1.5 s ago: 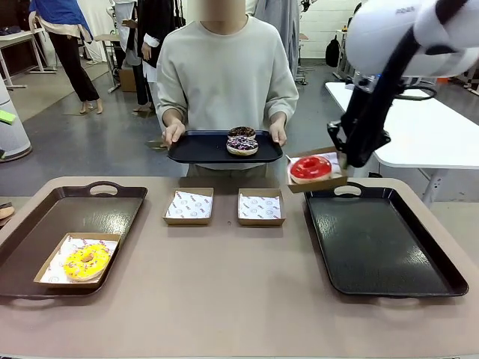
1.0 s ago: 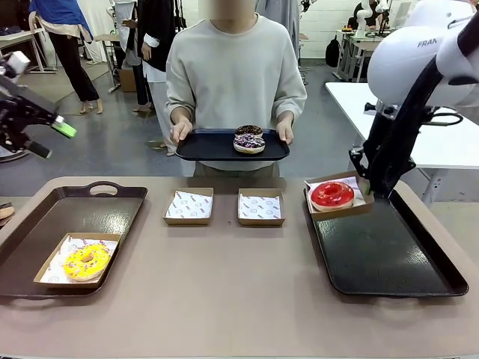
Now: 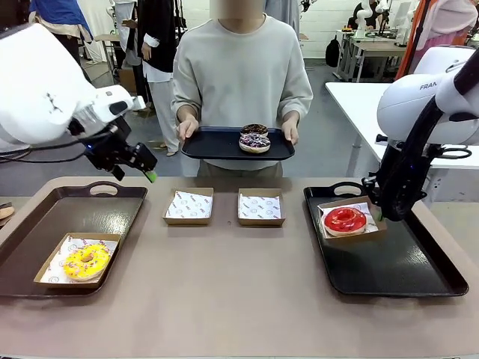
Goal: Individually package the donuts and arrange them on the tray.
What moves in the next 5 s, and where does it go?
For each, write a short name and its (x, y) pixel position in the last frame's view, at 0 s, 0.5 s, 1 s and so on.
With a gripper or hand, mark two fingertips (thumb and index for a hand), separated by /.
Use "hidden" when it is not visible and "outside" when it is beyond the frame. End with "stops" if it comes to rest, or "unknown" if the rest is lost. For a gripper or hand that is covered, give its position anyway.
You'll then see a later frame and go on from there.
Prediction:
red glazed donut: (345, 222) (345, 222) (345, 222) (346, 226) (349, 237) (352, 247) (353, 252) (354, 254) stops
paper-lined cardboard box: (352, 221) (352, 220) (352, 220) (353, 224) (355, 236) (358, 245) (360, 250) (360, 252) stops
robot's left gripper: (152, 178)/(122, 177) (164, 193)/(135, 189) (163, 193)/(134, 188) (161, 193)/(132, 189) (171, 183)/(140, 182) (177, 187)/(146, 186) (179, 189)/(148, 188) (179, 189)/(148, 188) (179, 191)/(149, 190) (181, 197)/(152, 195) (181, 202)/(152, 201)
robot's right gripper: (381, 219)/(381, 219) (381, 218)/(380, 218) (381, 218)/(380, 218) (381, 221)/(380, 221) (385, 231)/(384, 231) (388, 243)/(387, 242) (389, 249)/(389, 249) stops

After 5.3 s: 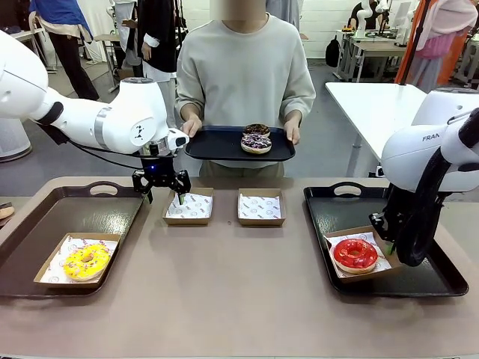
paper-lined cardboard box: (189, 206) (189, 206) (189, 207) (188, 200) (186, 192) (185, 172) (194, 163) stops
chocolate sprinkled donut: (256, 132) (256, 132) (256, 132) (256, 132) (255, 132) (253, 132) (253, 133) (245, 128) (237, 122) (218, 132) (201, 156)
purple donut with white drizzle: (256, 144) (256, 144) (256, 144) (256, 144) (255, 144) (253, 145) (254, 147) (257, 148) (259, 149) stops
small black serving tray: (239, 144) (239, 144) (239, 144) (239, 143) (239, 143) (237, 144) (238, 146) (241, 147) (244, 148) (246, 150) (245, 152)
hand on the left: (190, 136)/(185, 141) (190, 136)/(185, 141) (190, 136)/(185, 141) (190, 136)/(184, 141) (189, 135)/(184, 141) (188, 135)/(183, 140) (226, 114)/(209, 127) (233, 114)/(216, 124) (240, 114)/(223, 121) (234, 128)/(216, 132) (222, 150)/(203, 155)
robot's left gripper: (173, 205)/(160, 205) (169, 207)/(166, 207) (169, 206)/(167, 206) (168, 206)/(168, 206) (163, 188)/(163, 188) (160, 165)/(159, 165) (168, 158)/(168, 158) stops
robot's right gripper: (398, 252)/(384, 251) (405, 252)/(379, 250) (413, 251)/(374, 248) (413, 250)/(373, 246) (433, 230)/(402, 206) outside outside outside outside stops

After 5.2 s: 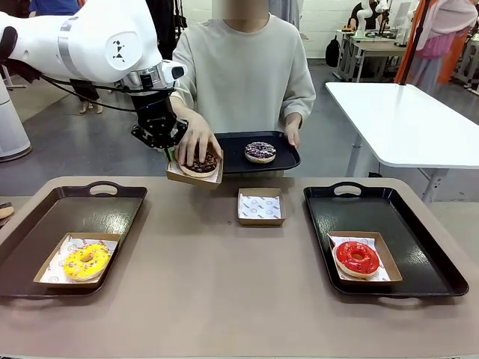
paper-lined cardboard box: (195, 165) (195, 165) (195, 164) (184, 163) (140, 159) (108, 173) (101, 178) (102, 177) (97, 179) (78, 185) (80, 188)
chocolate sprinkled donut: (199, 163) (198, 163) (198, 163) (189, 162) (148, 159) (117, 174) (109, 178) (110, 177) (105, 180) (85, 188) (87, 190)
purple donut with white drizzle: (260, 153) (257, 148) (249, 149) (249, 147) (250, 144) (255, 141) (256, 142) (257, 141) (257, 141) (254, 141) (253, 141)
small black serving tray: (245, 153) (241, 149) (234, 150) (234, 150) (234, 146) (238, 143) (240, 142) (242, 142) (241, 141) stops
hand on the left: (222, 156)/(202, 162) (188, 137)/(182, 141) (184, 138)/(178, 144) (183, 138)/(177, 143) (183, 138)/(178, 143) (188, 135)/(183, 140) stops
hand on the right: (291, 144)/(296, 148) (288, 142)/(293, 147) (281, 143)/(287, 147) (282, 142)/(287, 147) (283, 140)/(289, 144) (288, 137)/(293, 142) stops
robot's left gripper: (170, 158)/(170, 158) (170, 158)/(170, 158) (170, 158)/(170, 158) (164, 155)/(163, 155) (115, 151)/(115, 151) (79, 170)/(79, 170) (73, 174)/(73, 174) (74, 173)/(74, 174) (70, 176)/(70, 176) (52, 179)/(51, 179) (54, 181)/(53, 181)
robot's right gripper: outside outside outside outside (423, 162)/(406, 131) (366, 158)/(339, 138) (345, 171)/(317, 157) (345, 172)/(317, 157) (338, 171)/(307, 162) (310, 176)/(278, 174) (298, 185)/(267, 182)

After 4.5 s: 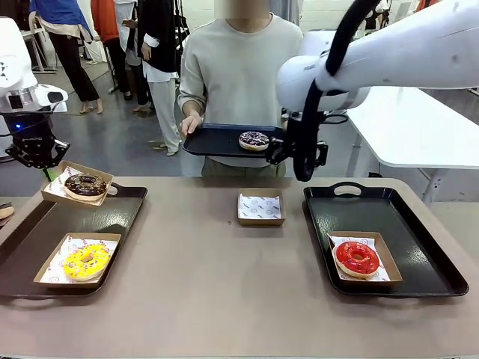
paper-lined cardboard box: (78, 185) (80, 188) (81, 190) (83, 193) (87, 198) (90, 200) (92, 203) (93, 207) stops
paper-lined cardboard box: (261, 207) (261, 207) (261, 207) (261, 207) (261, 207) (261, 207) (261, 207) (261, 207) (258, 206) (258, 206) (259, 188)
chocolate sprinkled donut: (85, 188) (87, 190) (89, 192) (91, 194) (95, 199) (98, 200) (99, 203) (100, 206) stops
robot's left gripper: (52, 179)/(51, 179) (54, 181)/(53, 181) (54, 181)/(54, 181) (59, 187)/(58, 187) (63, 192)/(63, 192) (66, 192)/(66, 192) (69, 196)/(69, 196) (85, 194)/(55, 194) (81, 194)/(59, 195) (85, 191)/(51, 192) (83, 174)/(51, 184)
robot's right gripper: (310, 176)/(278, 174) (298, 185)/(267, 182) (298, 185)/(268, 181) (299, 195)/(269, 190) (297, 205)/(267, 200) (297, 209)/(267, 205) (295, 211)/(265, 207) (283, 212)/(276, 211) (282, 212)/(277, 211) (280, 210)/(279, 210) (279, 191)/(279, 191)

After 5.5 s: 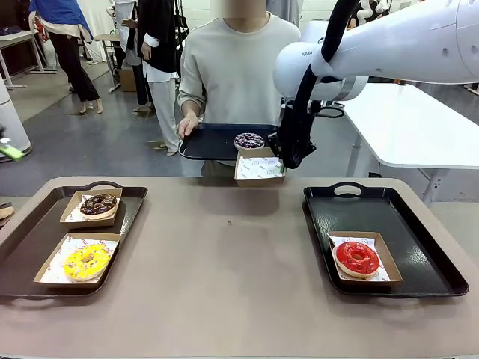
paper-lined cardboard box: (260, 167) (253, 162) (246, 162) (245, 162) (245, 162) (245, 164) (245, 164) (245, 164) (245, 164) (251, 161) (309, 171)
purple donut with white drizzle: (249, 143) (249, 144) (246, 144) (241, 146) (235, 135) (242, 161) (243, 163) (243, 163) (243, 163) (249, 160) (305, 172)
small black serving tray: (234, 142) (234, 144) (233, 144) (232, 147) (233, 146) (234, 147) (232, 147) (226, 149) (221, 150) (222, 149) (253, 142)
hand on the left: (186, 135)/(181, 139) (185, 132)/(179, 144) (242, 127)/(238, 139) (253, 138)/(249, 144) (249, 129)/(241, 136) (259, 153)/(256, 165) (242, 132)/(232, 139) (176, 143)/(171, 151) (172, 145)/(166, 149) (174, 144)/(168, 148) (206, 141)/(201, 147)
hand on the right: (285, 137)/(290, 142) (285, 138)/(290, 143) (285, 137)/(290, 142) (284, 138)/(290, 143) (284, 138)/(290, 143) (284, 138)/(290, 143) (282, 138)/(287, 144) (275, 141)/(281, 147) (270, 143)/(275, 148) (272, 142)/(277, 147) (294, 132)/(299, 136)
robot's left gripper: (16, 160)/outside outside outside stops
robot's right gripper: (284, 170)/(283, 170) (276, 165)/(275, 165) (268, 165)/(268, 165) (268, 165)/(267, 165) (268, 165)/(267, 165) (268, 165)/(267, 165) (268, 165)/(267, 165) (268, 165)/(267, 165) (268, 165)/(267, 165) (276, 162)/(275, 161) (348, 161)/(348, 161)

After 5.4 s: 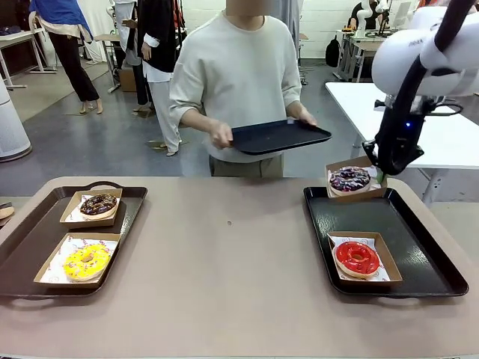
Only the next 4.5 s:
paper-lined cardboard box: (356, 179) (358, 187) (357, 187) (345, 194) (346, 203) (347, 209) stops
purple donut with white drizzle: (350, 181) (352, 189) (352, 189) (341, 197) (342, 205) (343, 209) stops
small black serving tray: (277, 137) (317, 126) (339, 119) (364, 121) (390, 131) (406, 136) (411, 137) stops
hand on the left: (231, 139)/(228, 147) (286, 132)/(283, 140) (327, 129)/(323, 135) (365, 132)/(361, 140) (377, 138)/(373, 144) (388, 141)/(385, 148) (395, 143)/(392, 149) (398, 144)/(394, 150) stops
hand on the right: (312, 123)/(316, 126) (332, 110)/(339, 112) (338, 103)/(347, 105) (350, 105)/(358, 107) (362, 107)/(370, 110) (373, 111)/(381, 114) (380, 116)/(387, 118) stops
robot's right gripper: (382, 180)/(382, 180) (384, 188)/(384, 188) (382, 188)/(382, 188) (370, 195)/(369, 195) (369, 207)/(369, 207) (383, 209)/(360, 205) (394, 200)/(364, 195) (402, 192)/(368, 186) (408, 191)/(374, 184) (407, 192)/(373, 184)

